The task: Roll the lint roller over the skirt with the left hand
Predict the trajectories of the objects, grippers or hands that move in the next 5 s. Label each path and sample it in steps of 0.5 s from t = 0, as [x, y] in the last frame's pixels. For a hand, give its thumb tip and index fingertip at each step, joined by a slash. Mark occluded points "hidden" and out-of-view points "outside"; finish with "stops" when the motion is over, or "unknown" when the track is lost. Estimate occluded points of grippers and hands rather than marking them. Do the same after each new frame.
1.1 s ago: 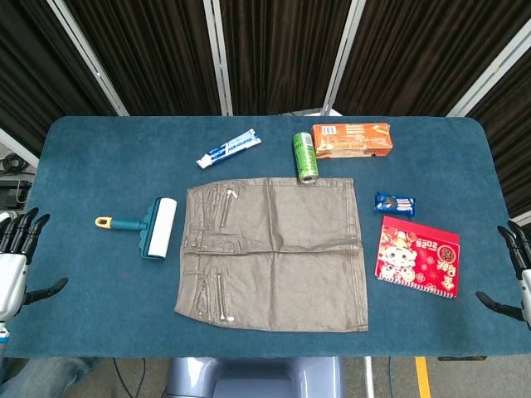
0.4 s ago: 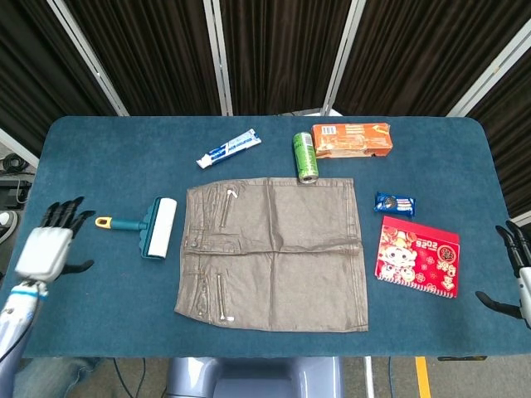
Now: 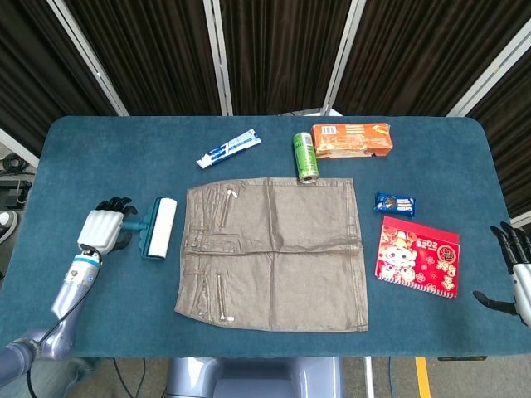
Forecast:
teal lint roller: [147, 226] [147, 226] [147, 226] [147, 225] [152, 216] [179, 205] [204, 209] [236, 220] [250, 227] [248, 228] [204, 216]
left robot hand: [130, 234]/[137, 211] [131, 232]/[135, 213] [138, 230]/[142, 215] [137, 229]/[142, 217] [142, 220]/[147, 208] [169, 206]/[176, 195] [196, 209]/[203, 198] [231, 220]/[238, 209] [247, 227]/[253, 217] [246, 228]/[252, 218] [200, 217]/[206, 207]
right robot hand: [474, 292]/[491, 226] [471, 292]/[487, 226] [471, 291]/[487, 227] [471, 292]/[487, 227] [471, 292]/[487, 227] [474, 290]/[491, 225] [479, 288]/[499, 224] [485, 287]/[508, 222] [490, 287]/[515, 223] [493, 288]/[519, 223] [488, 289]/[512, 223]

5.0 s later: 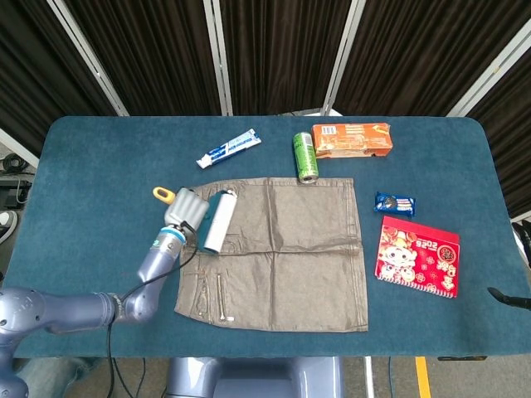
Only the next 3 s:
teal lint roller: [204, 216] [207, 216] [248, 234] [245, 235] [204, 225] [164, 220] [153, 220]
left robot hand: [200, 217]/[206, 207] [203, 217]/[209, 207] [245, 236]/[251, 226] [242, 237]/[248, 227] [200, 226]/[206, 216] [158, 222]/[163, 210] [145, 221]/[149, 208]
right robot hand: [488, 289]/[512, 223] [489, 288]/[513, 223] [494, 288]/[521, 223] [495, 289]/[523, 223] [492, 290]/[518, 224] [485, 292]/[509, 225] [480, 294]/[503, 226]

